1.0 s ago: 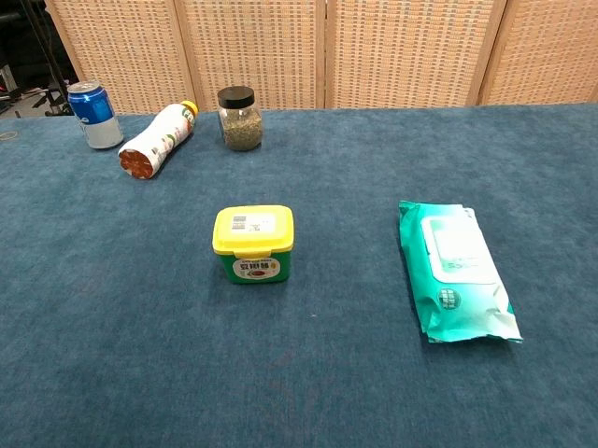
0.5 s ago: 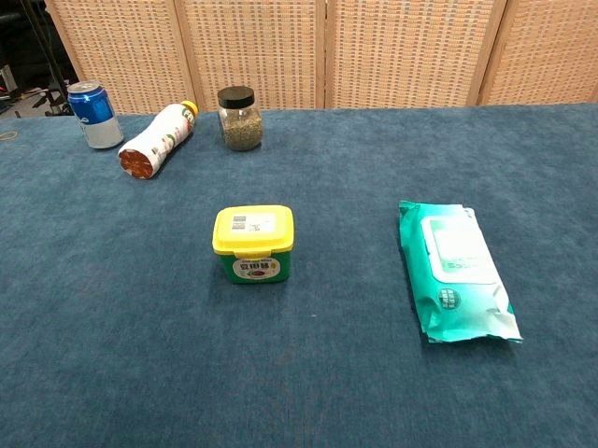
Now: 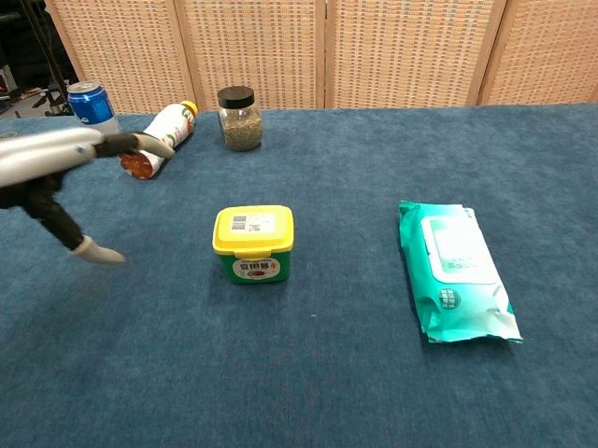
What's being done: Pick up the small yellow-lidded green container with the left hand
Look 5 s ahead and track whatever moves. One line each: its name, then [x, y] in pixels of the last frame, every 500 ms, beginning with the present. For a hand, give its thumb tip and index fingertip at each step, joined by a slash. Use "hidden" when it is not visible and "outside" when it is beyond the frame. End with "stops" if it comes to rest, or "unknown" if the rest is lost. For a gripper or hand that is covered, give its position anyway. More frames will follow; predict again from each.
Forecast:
green container with yellow lid: [254, 244] [254, 244] [253, 245] [203, 214] [51, 207] [23, 241] [23, 241] [23, 241] [23, 233] [70, 205] [102, 223]
five-fingered robot hand: [123, 259]/[173, 155] [218, 278]/[253, 182] [250, 274]/[277, 206] [203, 239]/[230, 177] [44, 231]/[90, 175] [0, 266]/[62, 196] [0, 264]/[62, 190] [7, 265]/[63, 204] [16, 254]/[57, 206] [61, 219]/[92, 168] [87, 236]/[113, 185]

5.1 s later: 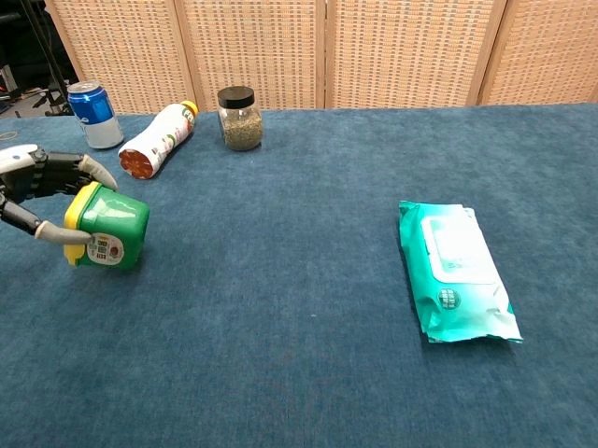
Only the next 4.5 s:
green container with yellow lid: [107, 226] [92, 239] [91, 240] [91, 240] [91, 240] [91, 239] [104, 229] [136, 201] [151, 202] [150, 241]
five-fingered robot hand: [91, 239]/[116, 188] [40, 249]/[88, 163] [19, 215]/[80, 121] [59, 228]/[123, 145] [108, 254]/[152, 179] [107, 262]/[142, 203] [117, 242]/[140, 199] [143, 205]/[161, 164] [149, 199]/[165, 162] [149, 240]/[165, 200]

